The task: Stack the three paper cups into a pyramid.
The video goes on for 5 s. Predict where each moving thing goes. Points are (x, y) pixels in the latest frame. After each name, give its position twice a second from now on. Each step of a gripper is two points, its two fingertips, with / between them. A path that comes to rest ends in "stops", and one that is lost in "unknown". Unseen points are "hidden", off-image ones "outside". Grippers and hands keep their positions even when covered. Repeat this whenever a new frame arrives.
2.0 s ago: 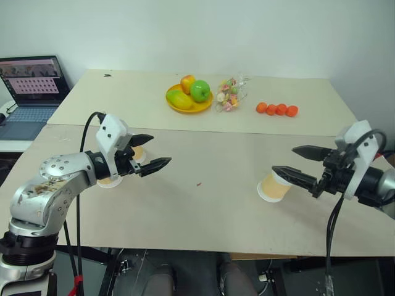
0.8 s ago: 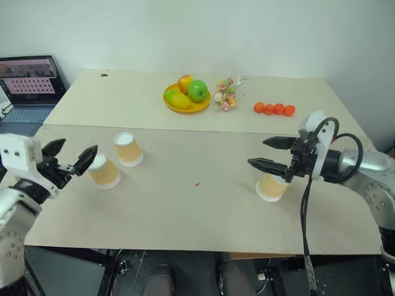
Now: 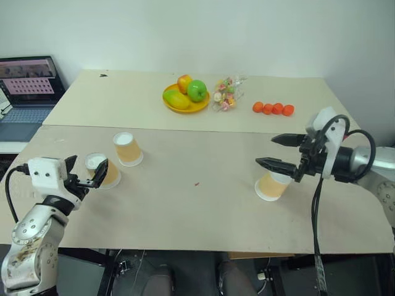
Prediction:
tan paper cup: (104, 171) (104, 171) (104, 166) (83, 108) (137, 42) (208, 132) (219, 163) (222, 181) stops
tan paper cup: (128, 149) (128, 149) (128, 149) (135, 145) stops
left gripper: (108, 158)/(77, 155) (109, 163)/(80, 161) (107, 154)/(85, 153) (90, 98)/(64, 97) (146, 26)/(114, 12) (218, 129)/(205, 109) (229, 159)/(219, 141) (232, 179)/(225, 161) (237, 165)/(225, 144) (190, 63)/(163, 49) (139, 109)/(109, 104)
right gripper: (255, 160)/(270, 140) (255, 161)/(271, 140) (256, 161)/(272, 139) (262, 158)/(280, 138) (261, 155)/(280, 136) (266, 165)/(288, 144) (267, 188)/(287, 164) (262, 192)/(282, 165) (260, 185)/(280, 158) (250, 178)/(265, 151) (243, 173)/(253, 146)

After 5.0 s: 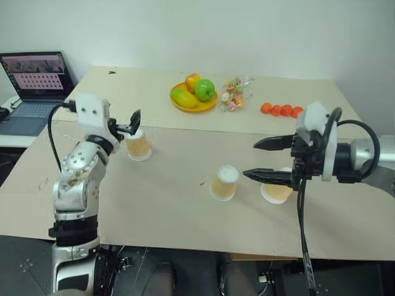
tan paper cup: (138, 144) (138, 144) (138, 144) (139, 144) (151, 132) (181, 164) (197, 180) (194, 183) stops
left gripper: (139, 109)/(109, 104) (145, 134)/(118, 131) (146, 137)/(119, 134) (145, 131)/(125, 129) (159, 120)/(138, 116) (191, 160)/(181, 144) (207, 179)/(200, 160) (204, 183)/(199, 165) (209, 187)/(202, 162) (225, 134)/(212, 109) (220, 100)/(205, 78)
right gripper: (243, 173)/(253, 146) (241, 173)/(251, 147) (248, 170)/(259, 142) (251, 170)/(264, 142) (250, 172)/(262, 145) (250, 173)/(264, 147) (253, 170)/(269, 144) (258, 171)/(275, 146) (259, 170)/(277, 144) (269, 173)/(289, 150) (307, 183)/(335, 171)

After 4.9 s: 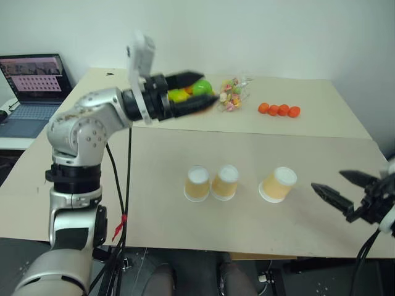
tan paper cup: (277, 185) (275, 183) (272, 180) (270, 178) (272, 172) (253, 148) (225, 139) (214, 161) (209, 165) stops
left gripper: (220, 97)/(205, 75) (220, 114)/(206, 90) (221, 130)/(207, 105) (222, 143)/(209, 116) (218, 143)/(206, 115) (198, 159)/(187, 133) (188, 170)/(176, 146) (190, 167)/(178, 143) (191, 164)/(179, 140) stops
right gripper: (310, 184)/(339, 172) (293, 181)/(319, 168) (276, 178)/(298, 165) (262, 175)/(282, 162) (265, 169)/(285, 158) (247, 149)/(266, 131) (218, 141)/(236, 117) (208, 165)/(221, 138) (204, 169)/(217, 142) (204, 166)/(216, 141) (204, 167)/(214, 140)

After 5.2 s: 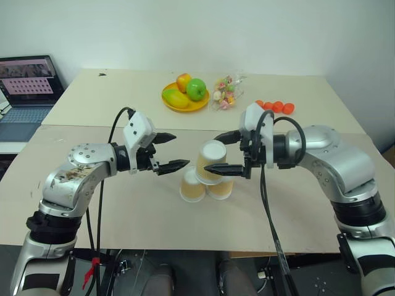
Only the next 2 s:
left gripper: (190, 161)/(177, 137) (191, 160)/(178, 136) (192, 159)/(179, 135) (176, 155)/(159, 135) (148, 162)/(129, 146)
right gripper: (204, 168)/(214, 139) (205, 160)/(215, 131) (208, 149)/(218, 121) (246, 146)/(259, 121) (283, 184)/(295, 166)

